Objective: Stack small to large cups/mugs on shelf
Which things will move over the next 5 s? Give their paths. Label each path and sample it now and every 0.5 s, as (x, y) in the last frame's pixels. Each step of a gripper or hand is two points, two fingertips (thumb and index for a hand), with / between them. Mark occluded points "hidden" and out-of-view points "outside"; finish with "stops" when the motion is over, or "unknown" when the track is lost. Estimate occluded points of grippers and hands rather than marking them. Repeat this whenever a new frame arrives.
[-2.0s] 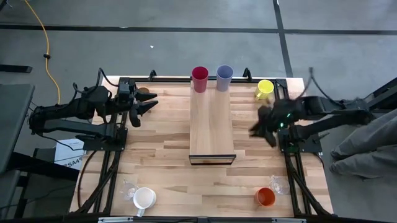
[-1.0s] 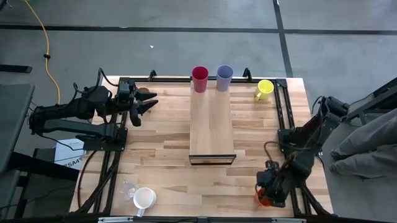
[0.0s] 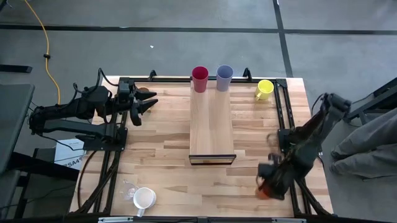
orange cup: (264, 191) (245, 156) (229, 123) (226, 109) (225, 108) (224, 102) (223, 96) (224, 95) stops
hand on the left: outside outside outside outside outside outside outside (292, 26)/(288, 29) (283, 41)/(279, 43) (285, 43)/(281, 45) (287, 49)/(283, 51)
robot's right gripper: (267, 182)/(267, 182) (258, 144)/(258, 144) (234, 114)/(234, 114) (230, 103)/(230, 103) (231, 102)/(231, 102) (236, 90)/(236, 90) (230, 92)/(230, 92) (234, 90)/(234, 90) stops

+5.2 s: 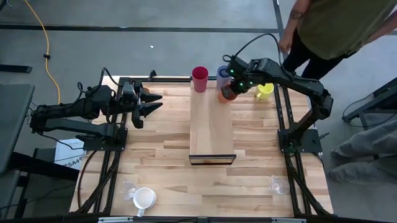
hand on the left: (288, 51)/(283, 53) (285, 48)/(281, 50) (283, 45)/(279, 47) (282, 44)/(278, 47) (282, 45)/(278, 47) (284, 46)/(280, 49) (287, 45)/(286, 49) (290, 43)/(294, 48) (306, 33)/(310, 37) (302, 25)/(305, 28) (304, 28)/(308, 32)
robot's right gripper: (234, 92)/(234, 92) (232, 91)/(232, 91) (231, 90)/(231, 90) (230, 90)/(232, 89) (228, 87)/(231, 85) (227, 84)/(230, 82) (235, 95)/(238, 92) (239, 110)/(239, 106) stops

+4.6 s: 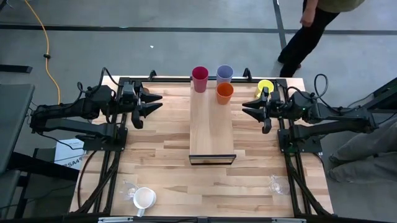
white mug: (145, 199) (145, 199) (145, 199) (145, 199) (145, 199) (145, 199) (145, 199) (145, 199) (152, 177) (161, 150) (176, 116)
hand on the left: (301, 23)/(305, 27) (305, 29)/(309, 33) (335, 50)/(340, 53) (358, 29)/(362, 32) (381, 8)/(384, 11) (388, 2)/(391, 4) outside outside outside outside outside
robot's left gripper: (162, 97)/(163, 103) (162, 97)/(163, 104) (162, 97)/(163, 103) (165, 131)/(165, 138) (154, 172)/(152, 179) (149, 186)/(148, 194) (146, 186)/(145, 193) (145, 184)/(144, 191) (150, 185)/(150, 185) (160, 138)/(160, 138) (173, 106)/(173, 106)

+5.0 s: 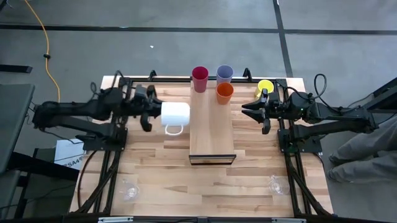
white mug: (176, 116) (177, 115) (184, 110) (195, 102) (199, 101) (200, 99) stops
robot's left gripper: (173, 106)/(173, 106) (176, 107)/(176, 107) (178, 104)/(178, 104) (188, 93)/(188, 93) (195, 95)/(195, 95) (194, 91)/(196, 92) (194, 87)/(201, 91) (196, 84)/(202, 92) (176, 103)/(176, 111) (157, 101)/(156, 110) (156, 100)/(156, 109)

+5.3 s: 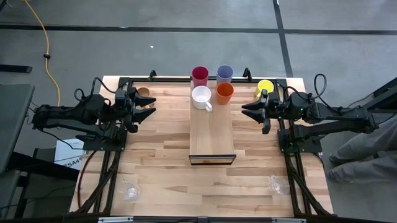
yellow mug: (264, 90) (264, 90) (264, 90) (264, 90) (264, 90) (263, 90) (257, 98) (250, 108) (243, 119) (240, 119) (237, 116)
robot's right gripper: (242, 111)/(242, 107) (242, 110)/(242, 107) (258, 96)/(262, 95) (269, 91)/(276, 96) (268, 91)/(271, 97) (267, 93)/(268, 95) (273, 80)/(273, 80) (269, 101)/(269, 101) (244, 111)/(244, 111) (243, 111)/(243, 111) (242, 108)/(242, 108)

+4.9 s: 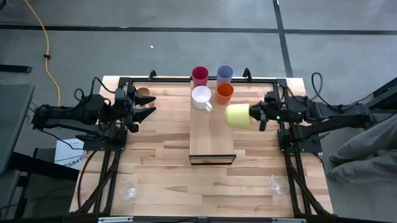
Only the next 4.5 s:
yellow mug: (239, 116) (233, 115) (229, 115) (227, 114) stops
robot's right gripper: (242, 109)/(242, 109) (238, 107)/(238, 107) (234, 109)/(234, 109) (233, 108)/(233, 108) (230, 109)/(232, 107) (229, 106)/(232, 104) (248, 115)/(251, 112) (242, 117)/(242, 113) stops

